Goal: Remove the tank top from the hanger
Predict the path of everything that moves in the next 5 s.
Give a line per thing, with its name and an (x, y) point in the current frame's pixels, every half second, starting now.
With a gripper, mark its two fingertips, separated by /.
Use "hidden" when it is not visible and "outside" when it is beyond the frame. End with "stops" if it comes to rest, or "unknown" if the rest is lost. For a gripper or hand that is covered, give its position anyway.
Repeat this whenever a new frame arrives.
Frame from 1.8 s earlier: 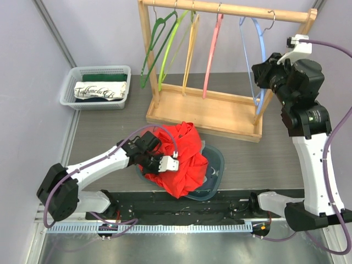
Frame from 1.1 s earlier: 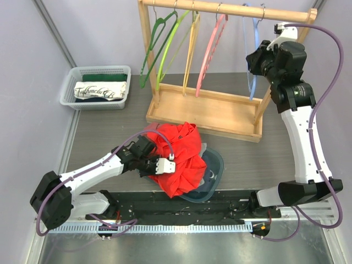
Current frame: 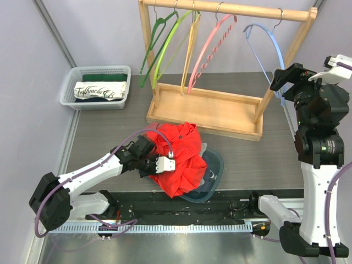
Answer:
light blue hanger: (268, 58) (270, 57) (272, 56) (268, 58) (264, 58) (260, 50) (254, 44) (246, 41) (242, 38) (246, 36) (251, 33)
wooden clothes rack: (217, 76) (217, 76) (217, 76) (217, 76) (216, 75) (211, 72) (206, 69) (200, 67) (197, 66) stops
dark green hanger: (157, 45) (157, 45) (157, 45) (157, 45) (157, 45) (154, 45) (150, 45) (144, 46) (142, 47) (144, 50) (146, 51)
lime green hanger: (173, 45) (173, 45) (173, 45) (174, 45) (174, 45) (173, 45) (170, 45) (163, 46) (158, 46) (161, 44) (166, 42)
yellow hanger: (190, 52) (189, 52) (189, 52) (189, 52) (189, 52) (188, 51) (186, 50) (183, 48) (177, 48) stops
pink hanger: (211, 51) (212, 52) (213, 53) (216, 52) (218, 51) (216, 47) (213, 44) (209, 42) (203, 42) stops
robot's right gripper: (277, 70)/(302, 78) (302, 71)/(324, 85) (323, 74)/(338, 88) (286, 86)/(299, 96) (277, 90)/(286, 97) (274, 87)/(279, 91) (260, 73)/(264, 75) (256, 82)/(267, 89) (206, 121)/(217, 127) (187, 132)/(192, 138) (182, 129)/(182, 131)

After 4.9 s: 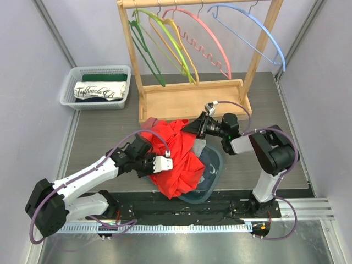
red tank top: (173, 157) (175, 154) (177, 151) (178, 152) (178, 154) (179, 155) (179, 155) (179, 154) (178, 154) (177, 151) (175, 150)
light blue hanger: (251, 33) (249, 35) (248, 37) (246, 38) (243, 40) (243, 41) (242, 42) (241, 41) (239, 41) (240, 40) (242, 40)
dark teal plastic bin: (182, 167) (184, 163) (187, 159) (187, 159) (187, 159) (186, 160) (185, 161) (184, 159) (182, 156) (181, 154) (180, 151)
lime green hanger: (166, 42) (167, 42) (169, 41) (167, 42) (166, 43) (164, 44) (161, 45) stops
pink hanger: (201, 41) (203, 40) (204, 40) (203, 41) (201, 42) (199, 42) (197, 43) (197, 43) (199, 43) (198, 45) (197, 47)
robot's left gripper: (152, 169)/(152, 173) (152, 169)/(152, 173) (154, 165)/(154, 169) (154, 164)/(155, 169) (154, 164)/(155, 168) (160, 141)/(161, 145) (170, 135)/(173, 139) (166, 149)/(169, 153) (159, 162)/(163, 168) (161, 164)/(166, 170) (164, 143)/(175, 155)
robot's right gripper: (181, 129)/(182, 132) (178, 127)/(182, 127) (180, 130)/(190, 129) (178, 127)/(180, 126) (183, 135)/(183, 135) (194, 157)/(195, 156) (194, 149)/(195, 149) (196, 148)/(197, 147) (188, 141)/(194, 139) (182, 136)/(193, 131) (187, 123)/(204, 116)

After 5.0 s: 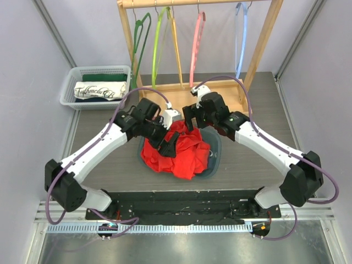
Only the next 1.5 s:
robot's left gripper: (165, 144)/(175, 156) (148, 146)/(156, 163) (120, 143)/(135, 156) (113, 133)/(131, 136)
robot's right gripper: (186, 124)/(204, 116) (202, 126)/(222, 118) (222, 130)/(244, 130) (220, 123)/(242, 122)

